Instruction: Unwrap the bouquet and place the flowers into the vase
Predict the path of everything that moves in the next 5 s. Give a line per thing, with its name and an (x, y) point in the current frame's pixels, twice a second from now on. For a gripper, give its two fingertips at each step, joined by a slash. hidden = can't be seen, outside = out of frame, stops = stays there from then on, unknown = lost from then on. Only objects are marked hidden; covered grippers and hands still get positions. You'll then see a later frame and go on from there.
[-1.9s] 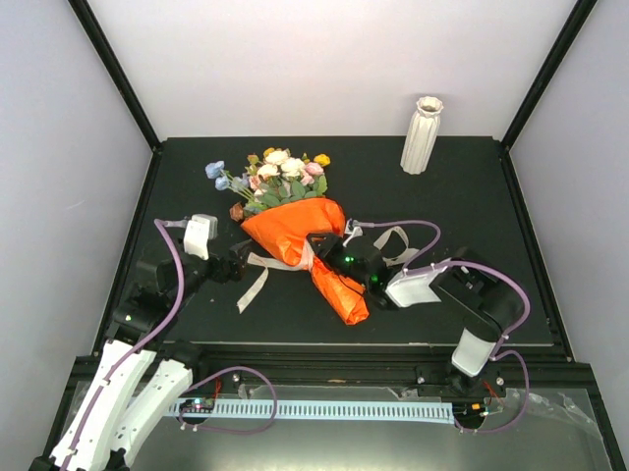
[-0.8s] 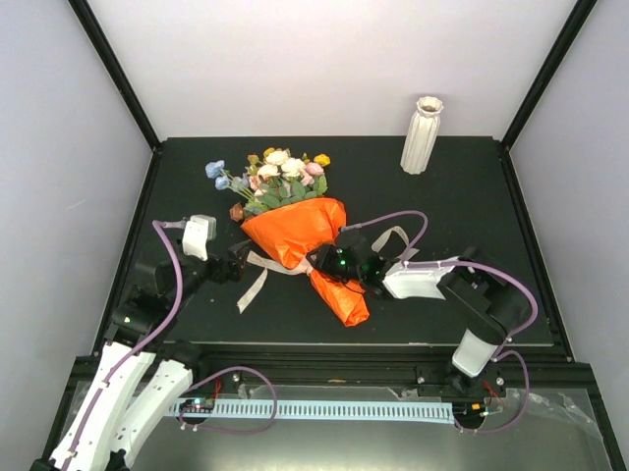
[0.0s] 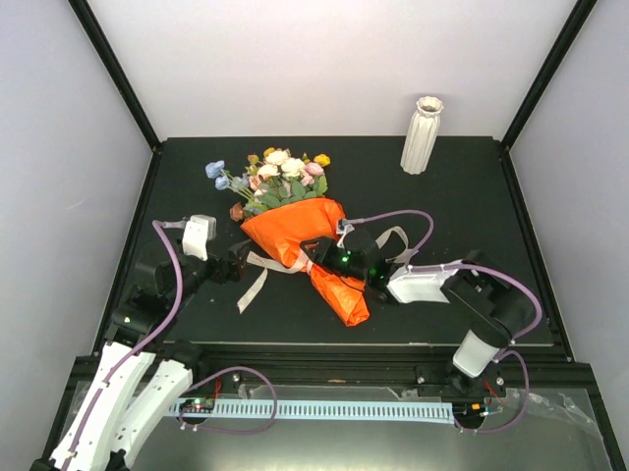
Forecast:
cream ribbon: (320, 265) (320, 265) (318, 264) (318, 263) (316, 262) (316, 262) (314, 262) (313, 264) (313, 263) (327, 248) (342, 231)
robot's left gripper: (215, 233)/(250, 243) (215, 232)/(250, 243) (215, 233)/(250, 243) (215, 233)/(250, 243) (215, 233)/(250, 243) (215, 233)/(250, 243) (240, 241)/(263, 247) (274, 256)/(287, 255) (276, 256)/(289, 254) (275, 254)/(289, 252) (271, 243)/(287, 243)
robot's right gripper: (302, 244)/(309, 249) (307, 253)/(317, 259) (300, 250)/(307, 256) (301, 247)/(306, 251) (305, 243)/(309, 246) (306, 243)/(309, 245) (309, 244)/(312, 246) (311, 245)/(312, 245) (316, 239)/(316, 239) (322, 220)/(322, 220) (356, 181)/(356, 181)

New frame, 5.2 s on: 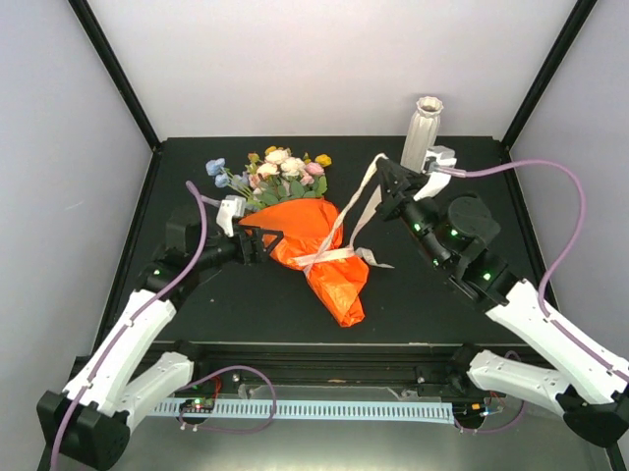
cream ribbon: (349, 224) (389, 212) (429, 199) (472, 195) (504, 216) (493, 218) (480, 219) (475, 233) (473, 240) (477, 244) (481, 249)
robot's left gripper: (259, 230)/(282, 235) (236, 231)/(266, 242) (229, 233)/(262, 243) stops
robot's right gripper: (380, 160)/(380, 160) (440, 114)/(440, 114) (487, 61)/(487, 61) outside outside (545, 81)/(545, 81) (508, 164)/(508, 164) (506, 217)/(508, 219) (492, 199)/(508, 218) (506, 217)/(520, 244) (498, 223)/(511, 255)

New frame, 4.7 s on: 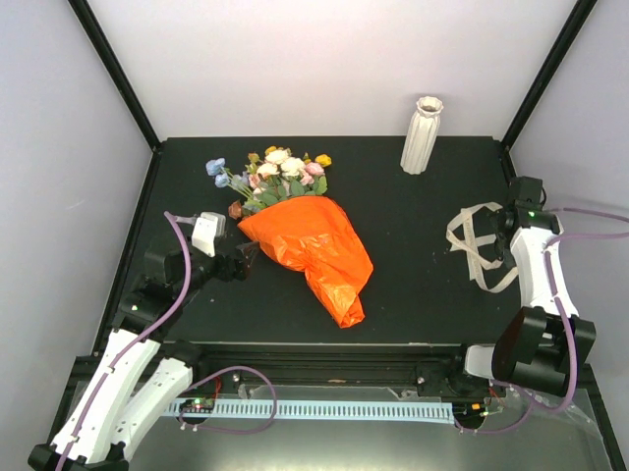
bunch of artificial flowers: (282, 214) (282, 214) (282, 214) (282, 214) (282, 214) (282, 214) (283, 202) (284, 197) stops
orange wrapping paper: (311, 254) (311, 254) (311, 254) (311, 254) (311, 254) (311, 255) (314, 230) (314, 225) (311, 226) (307, 229) (305, 235)
robot's left gripper: (225, 234)/(259, 245) (225, 234)/(259, 244) (225, 235)/(258, 244) (256, 255)/(281, 255) (273, 265)/(289, 260) (277, 265)/(290, 261) (283, 234)/(287, 232) (279, 227)/(293, 223) (257, 213)/(285, 209) (218, 220)/(254, 227) (211, 222)/(249, 229)
robot's right gripper: (504, 223)/(518, 256) (485, 219)/(497, 250) (452, 203)/(462, 229) (362, 235)/(378, 242) (352, 268)/(368, 272) (350, 281)/(355, 282) (355, 248)/(355, 248) (352, 238)/(356, 238) (332, 254)/(343, 254) (312, 266)/(323, 264) (291, 295)/(302, 287)

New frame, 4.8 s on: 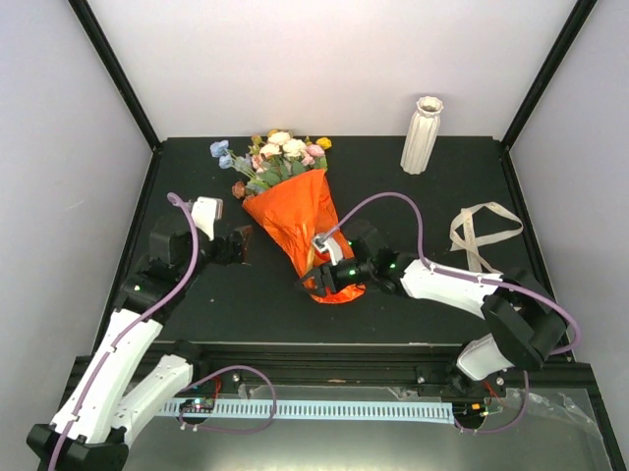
orange wrapping paper: (306, 233) (304, 241) (302, 250) (302, 252) (302, 254) (298, 256) (308, 253) (314, 252) stops
robot's left gripper: (212, 222)/(250, 229) (210, 222)/(248, 228) (193, 220)/(234, 224) (194, 221)/(234, 225) (194, 221)/(235, 225) (204, 221)/(243, 226) (245, 233)/(274, 234) (253, 274)/(279, 264) (243, 284)/(272, 272) (241, 282)/(269, 270) (241, 278)/(269, 265)
robot's right gripper: (296, 287)/(307, 280) (296, 299)/(308, 290) (308, 279)/(323, 268) (311, 268)/(320, 262) (337, 250)/(337, 250) (361, 251)/(361, 251) (384, 247)/(384, 247) (395, 252)/(396, 252) (403, 243)/(416, 249) (383, 225)/(400, 230) (381, 241)/(392, 244)

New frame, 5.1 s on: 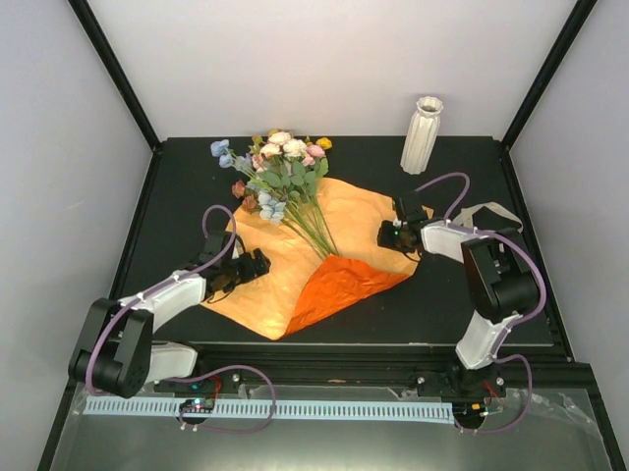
orange wrapping paper: (313, 255) (309, 256) (309, 256) (309, 256) (309, 260) (313, 267) stops
robot's left gripper: (240, 276)/(268, 262) (236, 265)/(264, 250) (261, 244)/(286, 234) (320, 280)/(338, 280) (345, 322)/(356, 328) (341, 313)/(358, 319) (311, 293)/(332, 289) (300, 283)/(323, 281) (287, 241)/(316, 250) (265, 246)/(296, 264) (259, 243)/(291, 261)
robot's right gripper: (379, 237)/(390, 240) (374, 215)/(385, 218) (371, 197)/(383, 200) (383, 221)/(396, 223) (384, 243)/(397, 247) (385, 260)/(397, 264) (381, 245)/(394, 249) (393, 187)/(415, 190) (435, 114)/(457, 124) (441, 102)/(458, 112) (435, 107)/(445, 114)

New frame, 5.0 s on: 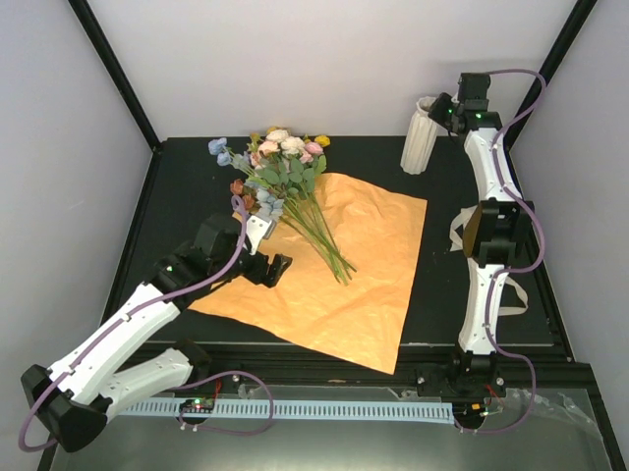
white ribbed vase: (421, 136) (419, 140) (426, 157) (434, 175) (442, 187) (450, 192) (456, 195) stops
robot's left gripper: (259, 243)/(290, 261) (257, 241)/(288, 260) (254, 240)/(287, 258) (252, 239)/(285, 257) (250, 239)/(284, 257) stops
robot's right gripper: (435, 107)/(444, 113) (442, 111)/(444, 112) (446, 125)/(448, 126) (457, 148)/(459, 149) (470, 161)/(472, 163) (480, 168)/(482, 169) (485, 168)/(487, 169) (486, 168)/(488, 170) (486, 169)/(488, 170) (488, 171)/(490, 172) (476, 166)/(488, 174)

